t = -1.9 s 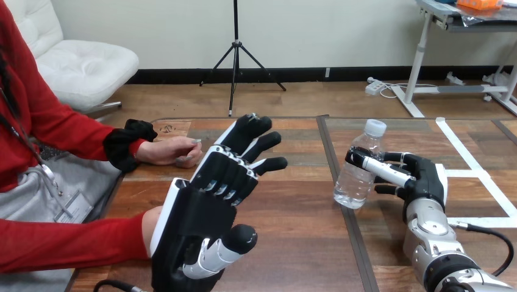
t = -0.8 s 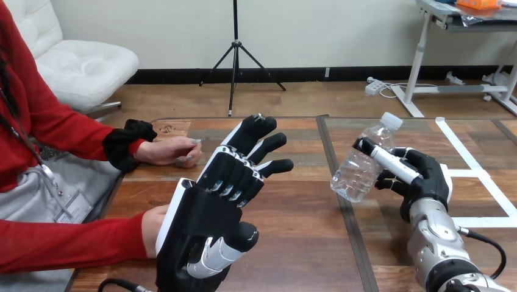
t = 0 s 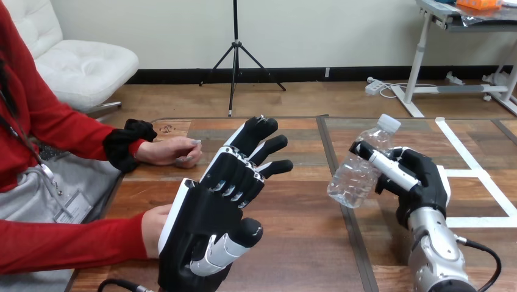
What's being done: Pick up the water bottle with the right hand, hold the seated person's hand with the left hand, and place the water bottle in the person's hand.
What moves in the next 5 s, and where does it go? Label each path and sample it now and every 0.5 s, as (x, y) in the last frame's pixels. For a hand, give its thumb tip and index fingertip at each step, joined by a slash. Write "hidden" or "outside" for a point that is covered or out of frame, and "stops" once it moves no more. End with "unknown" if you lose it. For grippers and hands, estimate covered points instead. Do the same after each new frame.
clear water bottle: (363, 163) (362, 163) (360, 162) (360, 173) (356, 188) (354, 195) (352, 191) (348, 191) (343, 197) (337, 203) (338, 194)
left robot hand: (255, 228)/(272, 123) (263, 229)/(268, 133) (271, 231)/(264, 143) (254, 236)/(241, 150) (238, 241)/(223, 155) (217, 245)/(203, 153) (203, 244)/(193, 146) (194, 246)/(191, 148) (185, 249)/(188, 155) (177, 253)/(186, 162) (164, 261)/(180, 173)
right robot hand: (353, 147)/(380, 155) (351, 147)/(379, 151) (348, 148)/(378, 148) (347, 158)/(378, 155) (341, 172)/(373, 166) (337, 179)/(370, 170) (334, 176)/(367, 164) (329, 177)/(362, 162) (323, 184)/(356, 165) (317, 191)/(350, 168) (316, 186)/(350, 156)

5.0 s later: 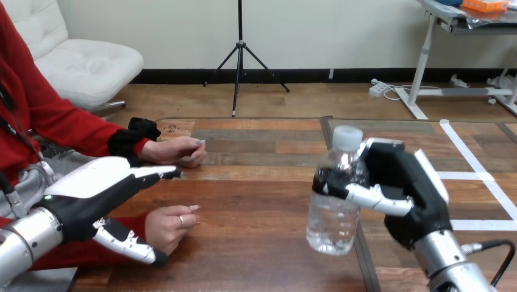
clear water bottle: (338, 194) (340, 181) (343, 175) (345, 167) (347, 158) (349, 159) (350, 160) (351, 161) (348, 162) (341, 159) (334, 156)
left robot hand: (164, 261)/(180, 173) (145, 277)/(163, 194) (139, 283)/(157, 203) (133, 283)/(151, 206) (130, 279)/(146, 204) (127, 276)/(145, 202) (123, 272)/(143, 201) (120, 268)/(140, 202) (124, 265)/(141, 202) (130, 262)/(145, 202) (136, 259)/(149, 202)
right robot hand: (316, 186)/(350, 156) (317, 172)/(353, 143) (320, 169)/(356, 137) (321, 161)/(359, 129) (322, 152)/(363, 119) (324, 152)/(364, 119) (325, 153)/(365, 120) (326, 154)/(366, 123) (323, 155)/(363, 124) (317, 150)/(357, 122) (312, 146)/(351, 119)
person's hand with ring: (200, 207)/(195, 220) (202, 211)/(197, 223) (208, 216)/(201, 228) (213, 220)/(206, 232) (217, 223)/(210, 234) (220, 224)/(212, 235) (221, 224)/(214, 236) (222, 225)/(215, 236) stops

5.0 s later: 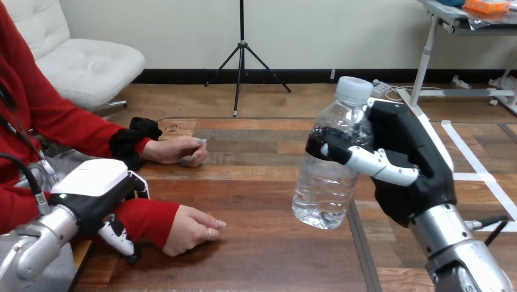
clear water bottle: (334, 156) (327, 155) (326, 156) (324, 158) (319, 156) (315, 159) (311, 162) (309, 166) (303, 170) (295, 181) (286, 199)
left robot hand: (136, 259)/(149, 202) (147, 257)/(158, 202) (156, 255)/(167, 202) (161, 254)/(171, 202) (164, 253)/(172, 202) (169, 256)/(176, 203) (174, 259)/(182, 204) (178, 263)/(187, 206) (181, 263)/(191, 205) (184, 264)/(195, 205) (188, 263)/(200, 204)
right robot hand: (312, 146)/(351, 119) (306, 145)/(345, 120) (305, 147)/(344, 123) (303, 148)/(342, 126) (299, 146)/(336, 125) (296, 148)/(331, 128) (293, 152)/(327, 133) (290, 155)/(323, 137) (285, 161)/(317, 143) (278, 169)/(308, 157) (268, 187)/(298, 175)
person's hand with ring: (225, 224)/(218, 235) (226, 223)/(220, 233) (227, 221)/(220, 232) (228, 220)/(222, 231) (228, 219)/(223, 231) (232, 216)/(229, 231) (237, 214)/(238, 231) (240, 204)/(252, 237) (243, 196)/(264, 246) (247, 198)/(269, 250) (251, 199)/(272, 250)

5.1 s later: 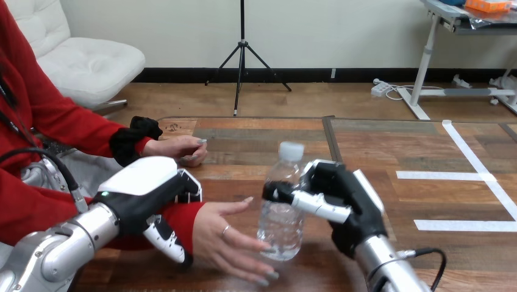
clear water bottle: (284, 203) (272, 210) (263, 203) (263, 198) (263, 192) (263, 184) (262, 179) (262, 177) (262, 174) (256, 169) (249, 166)
left robot hand: (189, 262)/(200, 204) (194, 251)/(205, 192) (195, 243)/(204, 182) (197, 237)/(205, 176) (198, 232)/(206, 170) (199, 229)/(206, 165) (200, 228)/(207, 164) (200, 229)/(210, 163) (201, 229)/(214, 162) (210, 230)/(224, 153) (221, 229)/(230, 138)
right robot hand: (266, 191)/(296, 179) (254, 197)/(284, 182) (244, 193)/(275, 175) (243, 188)/(274, 171) (243, 183)/(274, 166) (244, 177)/(275, 160) (242, 174)/(275, 155) (242, 172)/(274, 153) (242, 170)/(274, 151) (249, 160)/(271, 147) (261, 152)/(273, 132)
person's hand with ring: (252, 199)/(273, 249) (258, 195)/(281, 235) (255, 188)/(289, 231) (254, 181)/(287, 215) (253, 175)/(283, 208) (252, 169)/(281, 202) (250, 167)/(279, 200) (249, 164)/(279, 198) (248, 162)/(279, 196) (243, 160)/(275, 191) (234, 158)/(270, 186)

